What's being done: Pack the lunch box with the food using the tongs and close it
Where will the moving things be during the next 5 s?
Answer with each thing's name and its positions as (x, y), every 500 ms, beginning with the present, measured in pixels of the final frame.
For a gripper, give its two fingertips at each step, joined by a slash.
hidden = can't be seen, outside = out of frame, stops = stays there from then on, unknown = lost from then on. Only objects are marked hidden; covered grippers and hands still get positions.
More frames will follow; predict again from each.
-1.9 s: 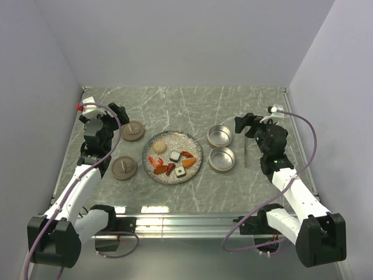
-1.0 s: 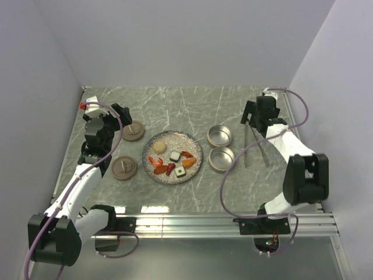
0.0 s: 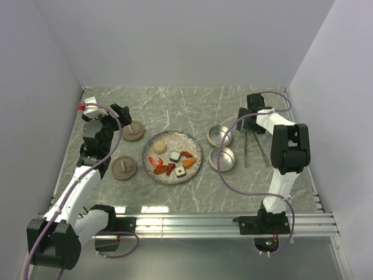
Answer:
metal tongs: (252, 142) (249, 142) (244, 129) (238, 117) (207, 115) (167, 118) (161, 124) (158, 128) (165, 125) (199, 107) (213, 109)
round beige bun: (159, 147) (159, 147) (159, 147) (159, 147) (159, 147) (159, 147) (159, 147) (159, 147) (168, 144) (198, 125) (212, 127)
robot's right gripper: (241, 130)/(257, 133) (245, 133)/(252, 134) (253, 120)/(260, 121) (241, 106)/(250, 106) (198, 111)/(205, 108) (163, 112)/(169, 108) (152, 120)/(159, 115) (153, 122)/(158, 118) (160, 120)/(164, 117) (198, 99)/(203, 97) (216, 103)/(221, 102)

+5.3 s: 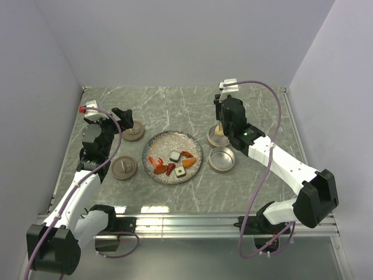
metal tongs: (220, 111) (220, 110) (202, 117) (182, 128) (176, 135) (176, 136) (190, 125) (213, 116) (221, 115) (220, 115) (214, 114)
sushi roll with plain white top: (175, 156) (175, 156) (175, 156) (175, 156) (175, 156) (176, 156) (188, 140) (209, 131) (218, 134) (216, 136) (213, 136)
robot's right gripper: (220, 103)/(225, 102) (218, 104)/(227, 103) (194, 108)/(201, 105) (174, 124)/(181, 119) (170, 132)/(176, 126) (171, 131)/(174, 129) (185, 118)/(190, 115) (220, 104)/(225, 103) (218, 110)/(223, 109) (215, 110)/(224, 108) (217, 104)/(227, 102)

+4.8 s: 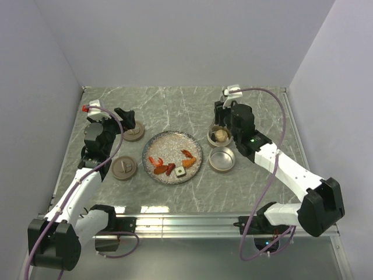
metal tongs: (219, 114) (209, 116) (192, 135) (187, 135) (187, 133) (205, 120) (219, 127) (222, 137) (218, 137) (201, 138) (193, 144)
dark red shrimp: (187, 154) (187, 154) (187, 154) (188, 153) (189, 152) (203, 137) (214, 145) (217, 156) (215, 156) (214, 156) hidden
robot's right gripper: (215, 109)/(224, 107) (206, 110)/(214, 107) (188, 129)/(196, 125) (182, 128)/(189, 124) (183, 127)/(186, 125) (200, 111)/(204, 109) (219, 125)/(224, 124) (219, 130)/(227, 128) (215, 128)/(224, 126) (194, 134)/(202, 131) (189, 138)/(197, 135)

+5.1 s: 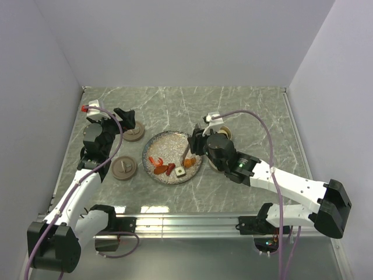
metal tongs: (192, 145) (192, 147) (192, 148) (194, 143) (192, 142) (189, 141) (188, 141) (188, 141) (188, 139) (194, 133) (204, 126)
orange fried chicken piece: (189, 162) (189, 163) (189, 163) (190, 162) (189, 162) (188, 162) (188, 162) (187, 163) (188, 162) (194, 157) (199, 149)
robot's right gripper: (188, 138)/(197, 136) (189, 141)/(198, 139) (188, 143)/(197, 141) (191, 135)/(200, 134) (188, 126)/(196, 125) (188, 124)/(196, 123) (183, 133)/(191, 132) (183, 135)/(192, 134) (184, 133)/(191, 132) (191, 127)/(197, 126) (202, 118)/(208, 118)

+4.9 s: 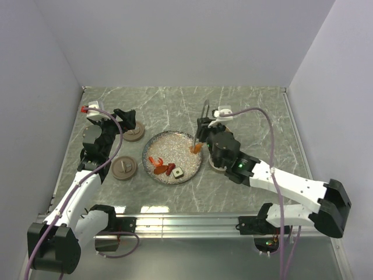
metal tongs: (202, 125) (221, 133) (230, 135) (217, 134) (193, 140) (179, 146) (175, 151) stops
orange fried chicken piece: (196, 148) (215, 156) (221, 161) (221, 162) hidden hidden (221, 161) stops
robot's right gripper: (199, 119)/(205, 118) (220, 127)/(226, 127) (231, 127)/(235, 128) (215, 128)/(219, 128) (188, 134)/(193, 132) (174, 141)/(180, 137) (169, 145)/(177, 141) (168, 147)/(176, 142) stops

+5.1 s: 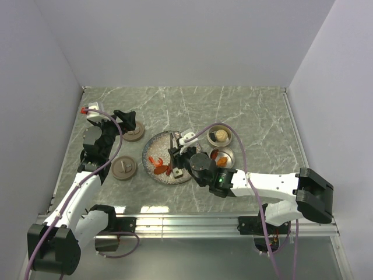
metal tongs: (175, 153) (175, 153) (172, 153) (173, 152) (173, 152) (173, 153) (176, 152) (200, 139) (220, 131) (222, 133) (221, 135)
sushi roll with green centre: (178, 173) (178, 173) (175, 173) (177, 173) (177, 173) (177, 173) (180, 171) (200, 157) (216, 149) (218, 152) (219, 156)
robot's right gripper: (168, 149)/(177, 144) (169, 148)/(177, 143) (166, 150)/(174, 145) (167, 148)/(175, 143) (167, 148)/(175, 144) (167, 150)/(175, 146) (169, 150)/(174, 147) (193, 130)/(200, 128) (221, 123)/(228, 123) (219, 128)/(226, 127) (219, 130)/(227, 129)

